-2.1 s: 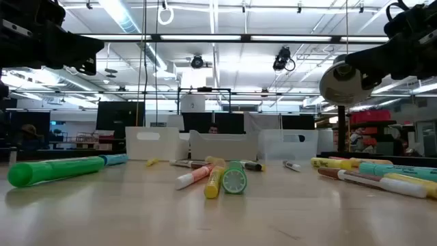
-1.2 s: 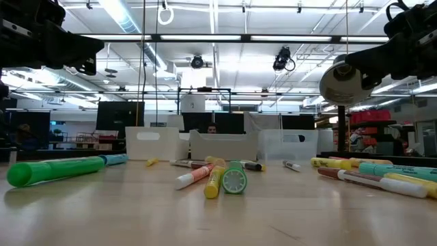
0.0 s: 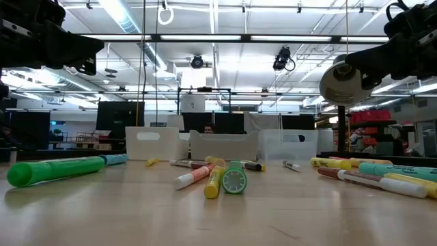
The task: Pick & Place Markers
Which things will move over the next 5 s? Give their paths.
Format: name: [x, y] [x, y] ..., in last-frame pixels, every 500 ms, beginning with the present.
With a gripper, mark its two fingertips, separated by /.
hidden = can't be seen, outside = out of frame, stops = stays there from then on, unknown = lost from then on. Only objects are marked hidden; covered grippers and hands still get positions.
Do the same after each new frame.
orange highlighter: [371, 163] [371, 163] [371, 163] [371, 163] [371, 163] [371, 163] [362, 157] [320, 128] [277, 99] [276, 112] [284, 134]
robot's right gripper: [348, 59]/[346, 61] [348, 52]/[346, 53] outside [308, 10]/[308, 10] [333, 99]/[338, 101] [368, 158]/[386, 157] [372, 173]/[377, 173] [356, 123]/[360, 124] [272, 89]/[275, 91] [270, 119]/[273, 120] [278, 139]/[281, 139]

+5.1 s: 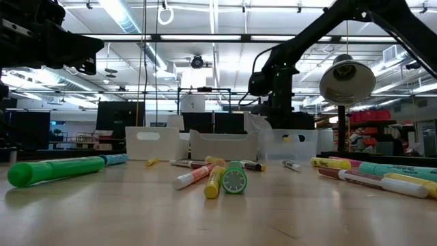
orange highlighter: [286, 139] [285, 152] [280, 156] [276, 156] stops
thin yellow marker: [74, 160] [74, 160] [74, 160] [74, 160] [74, 160] [74, 160] [74, 160] [74, 160] [74, 160] [74, 160] [54, 160]
robot's left gripper: [103, 46]/[102, 45] [103, 46]/[102, 45] [103, 46]/[102, 45] [103, 46]/[102, 45] [104, 2]/[103, 1] [128, 37]/[128, 37] [80, 113]/[90, 112] [95, 136]/[110, 136] [97, 154]/[111, 155] [98, 161]/[103, 162] [77, 152]/[79, 153]
robot's right gripper: [279, 143]/[282, 143] [279, 154]/[282, 154] [279, 145]/[286, 145] [248, 73]/[255, 77] [223, 8]/[228, 18] [226, 8]/[232, 18] [250, 30]/[253, 37] [257, 35]/[260, 41] [259, 27]/[262, 34] [256, 20]/[260, 28] [255, 17]/[258, 25]

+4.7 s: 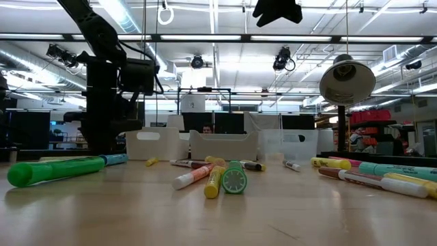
thin yellow marker: [68, 159] [44, 160] [44, 160] [46, 152] [47, 143] [119, 84] [150, 132] hidden hidden hidden hidden
robot's left gripper: [94, 160]/[97, 161] [65, 134]/[65, 134] [60, 117]/[65, 116] [39, 160]/[49, 160] [36, 153]/[38, 153] [147, 69]/[148, 68] [160, 127]/[162, 126] [157, 145]/[161, 144] [160, 132]/[169, 128] [146, 63]/[153, 57] [115, 74]/[122, 67]
robot's right gripper: [255, 18]/[259, 26] [255, 16]/[259, 25] [260, 10]/[263, 18] [257, 10]/[260, 18] [256, 6]/[259, 14] [263, 5]/[266, 13] [275, 4]/[277, 11] outside/[277, 8] [271, 1]/[275, 10] [254, 42]/[258, 51] [268, 101]/[283, 114]

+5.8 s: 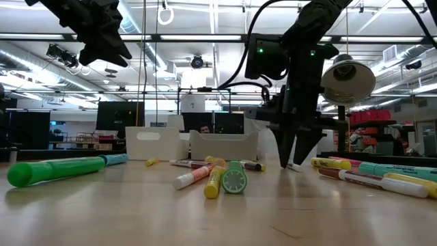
black and white marker: [292, 165] [290, 144] [257, 90] [223, 57] hidden hidden hidden hidden hidden hidden hidden
robot's left gripper: [127, 65]/[131, 58] [130, 63]/[133, 56] [133, 59]/[137, 52] [138, 53]/[142, 45] [138, 55]/[143, 48] [137, 56]/[143, 48] [136, 58]/[142, 50] [126, 67]/[132, 60] [115, 74]/[122, 65] [110, 120]/[130, 113] [109, 161]/[128, 161]
robot's right gripper: [287, 170]/[298, 170] [293, 158]/[295, 158] [244, 75]/[245, 76] [217, 72]/[218, 73] [221, 125]/[221, 125] [226, 145]/[227, 145] [230, 134]/[236, 136] [214, 65]/[219, 69] [257, 63]/[261, 64] [307, 65]/[314, 68] [309, 56]/[311, 60]

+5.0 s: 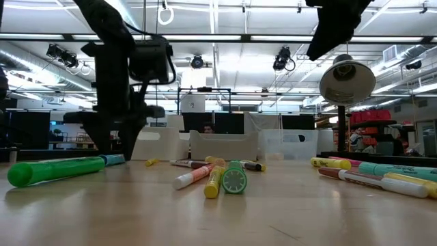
blue highlighter: [113, 160] [141, 119] [170, 78] [204, 14] [216, 2] [242, 20] [261, 81] [276, 132] [285, 149] [291, 156] [293, 156]
robot's left gripper: [109, 161]/[128, 161] [116, 165]/[122, 165] [182, 78]/[186, 74] outside outside [212, 9]/outside [193, 34]/[198, 18] [195, 27]/[199, 11] [196, 21]/[200, 2] [200, 16]/outside [202, 15]/outside
robot's right gripper: [309, 56]/[311, 60] [310, 55]/[311, 58] [261, 18]/[266, 31] outside/[211, 14] outside/[211, 1] [240, 22]/[242, 25] [267, 92]/[269, 92] [279, 135]/[282, 135] [282, 149]/[286, 148] [271, 124]/[281, 124] [254, 67]/[261, 71]

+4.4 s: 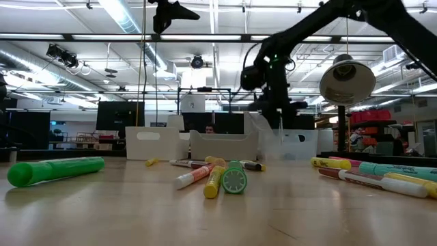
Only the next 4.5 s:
yellow highlighter: hidden hidden hidden hidden hidden [434, 167] [430, 165] [421, 164] hidden hidden
robot's right gripper: [276, 135]/[286, 134] [251, 72]/[258, 75] [368, 93]/[375, 94] outside [431, 176]/outside outside outside [401, 171]/[411, 174] [398, 173]/[421, 178] [434, 171]/outside

